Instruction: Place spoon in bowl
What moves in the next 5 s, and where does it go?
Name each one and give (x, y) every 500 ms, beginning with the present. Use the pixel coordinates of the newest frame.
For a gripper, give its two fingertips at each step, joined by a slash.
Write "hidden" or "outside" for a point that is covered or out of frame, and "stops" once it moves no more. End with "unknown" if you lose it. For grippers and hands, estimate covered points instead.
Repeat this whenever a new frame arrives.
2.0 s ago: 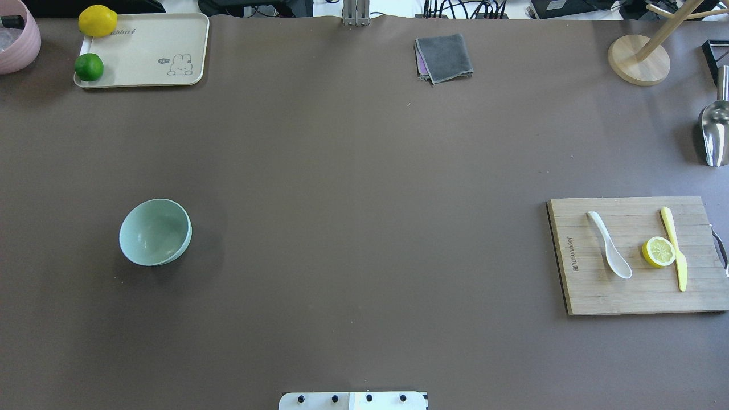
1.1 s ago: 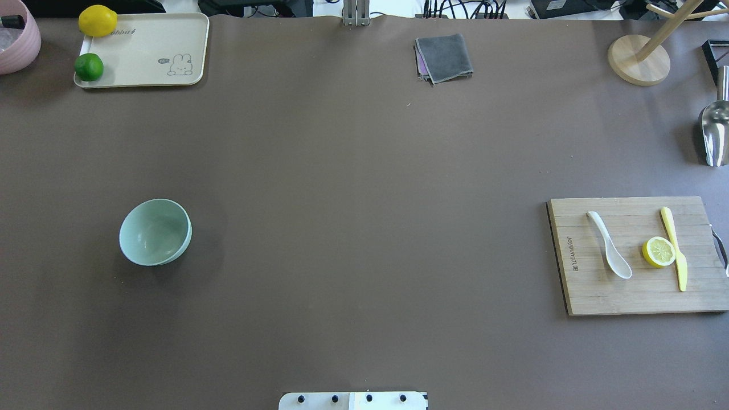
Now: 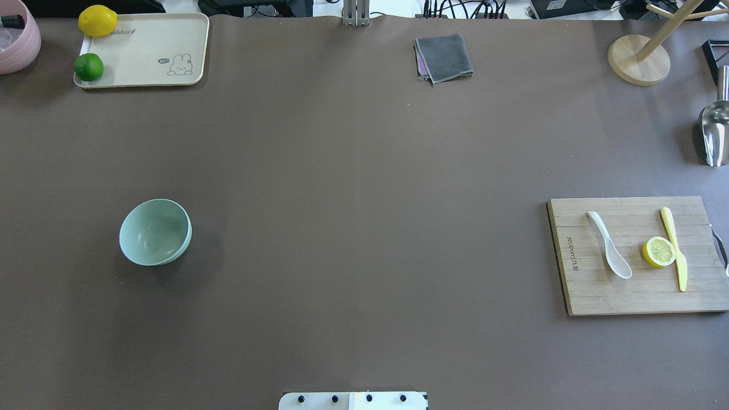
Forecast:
light green bowl: (155, 232) (155, 232) (155, 232) (155, 232) (156, 232) (157, 232) (159, 232) (173, 225) (243, 210) (294, 215) (320, 233)
robot's left gripper: outside outside outside/(16, 177) (47, 201)/(90, 204) (90, 217)/(131, 222) (109, 222)/(143, 228) (120, 225)/(145, 229) (142, 224)/(144, 225) (214, 206)/(215, 206) (287, 224)/(289, 224) (311, 239)/(313, 239)
robot's right gripper: outside outside (709, 171)/outside (670, 181)/(702, 171) (652, 187)/(683, 174) (643, 192)/(675, 180) (636, 193)/(668, 182) (634, 192)/(666, 181) (608, 192)/(643, 185) (585, 219)/(620, 209) (582, 233)/(617, 223)

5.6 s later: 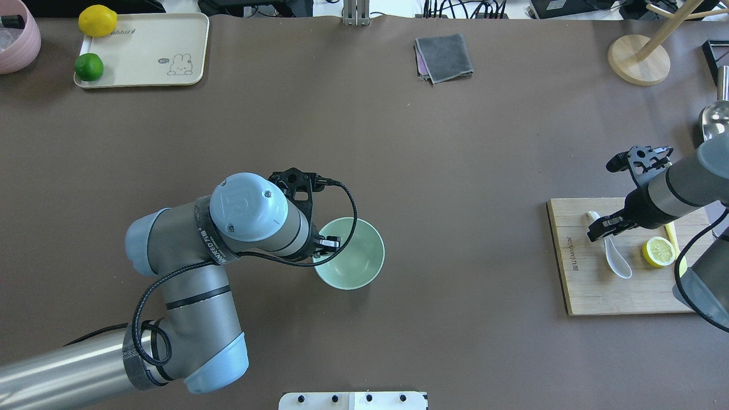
white soup spoon: (612, 248) (612, 248) (612, 248) (564, 241) (507, 232) (446, 227) (369, 246) (350, 249) (349, 253) stops
robot's left gripper: (316, 252)/(318, 252) (315, 256)/(317, 256) (316, 260)/(318, 260) (314, 260)/(322, 261) (257, 233)/(297, 237) (161, 200)/(204, 210) (126, 187)/(167, 200) (124, 187)/(166, 200) (124, 187)/(166, 200) (117, 182)/(159, 194) (38, 160)/(81, 176)
robot's right gripper: (589, 237)/(612, 230) (595, 236)/(604, 233) (596, 235)/(603, 233) (588, 228)/(594, 226) (535, 199)/(541, 198) (430, 203)/(438, 203) (363, 221)/(371, 222) (349, 220)/(357, 221) (344, 221)/(363, 224) (349, 210)/(394, 218) (454, 179)/(501, 182)

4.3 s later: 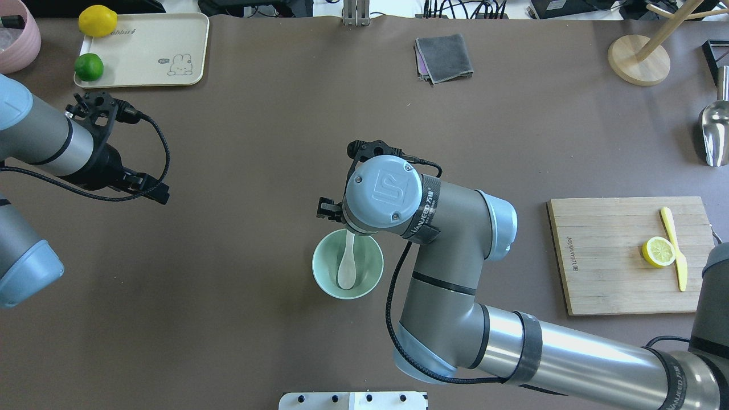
robot's left gripper: (123, 186)/(164, 198) (74, 167)/(117, 182) outside outside outside outside outside outside outside outside outside
robot's right gripper: (337, 216)/(378, 223) (413, 191)/(460, 197) (543, 159)/(588, 154) (655, 155)/(699, 144) (713, 153)/outside outside outside outside outside outside outside

